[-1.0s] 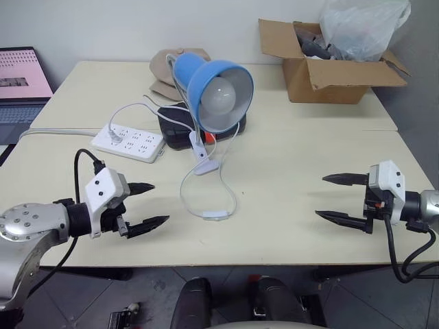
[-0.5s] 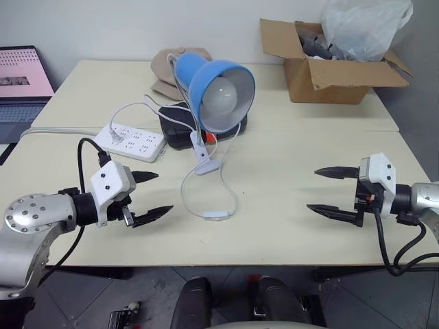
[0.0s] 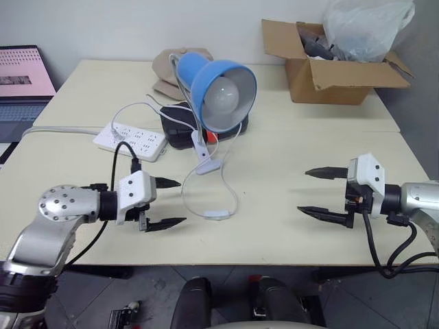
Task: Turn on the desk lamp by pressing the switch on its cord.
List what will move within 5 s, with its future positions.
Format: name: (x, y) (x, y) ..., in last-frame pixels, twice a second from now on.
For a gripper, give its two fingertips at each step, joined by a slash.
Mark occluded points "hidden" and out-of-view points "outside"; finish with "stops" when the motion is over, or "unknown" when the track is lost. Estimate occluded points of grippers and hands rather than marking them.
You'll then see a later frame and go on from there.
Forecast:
white inline cord switch: (216, 215) (216, 215) (216, 215) (217, 215) (232, 199) (246, 195) (252, 194) (254, 193) stops
left gripper: (181, 184)/(187, 219) (207, 193)/(207, 224) (211, 203)/(209, 228) (211, 211)/(211, 219) (226, 196)/(226, 204) (239, 193)/(239, 201) (244, 192)/(245, 201) (246, 190)/(248, 200) stops
right gripper: (305, 173)/(297, 207) (301, 188)/(293, 223) (301, 191)/(292, 225) (301, 189)/(292, 224) (304, 181)/(293, 216) (273, 172)/(264, 208) (254, 178)/(250, 212) (253, 180)/(250, 211) (253, 180)/(251, 206) (253, 178)/(251, 202) (254, 171)/(251, 199)

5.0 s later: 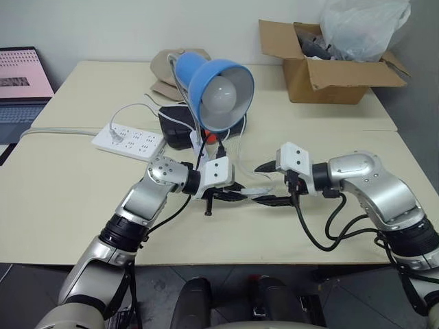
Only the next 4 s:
white inline cord switch: (254, 191) (255, 190) (256, 188) (256, 189) (255, 191) (256, 189) (256, 189) (261, 183) (261, 183)
left gripper: (247, 188)/(248, 197) (247, 187)/(249, 196) (248, 185)/(249, 195) (248, 186)/(250, 195) (248, 186)/(249, 195) (248, 186)/(249, 195) (248, 185)/(250, 194) (253, 177)/(255, 191) (217, 169)/(224, 195)
right gripper: (254, 171)/(251, 199) (257, 173)/(252, 203) (259, 176)/(253, 206) (259, 181)/(256, 199) (259, 187)/(257, 196) (259, 177)/(257, 198) (292, 172)/(284, 206) (307, 180)/(292, 210) (311, 172)/(295, 200)

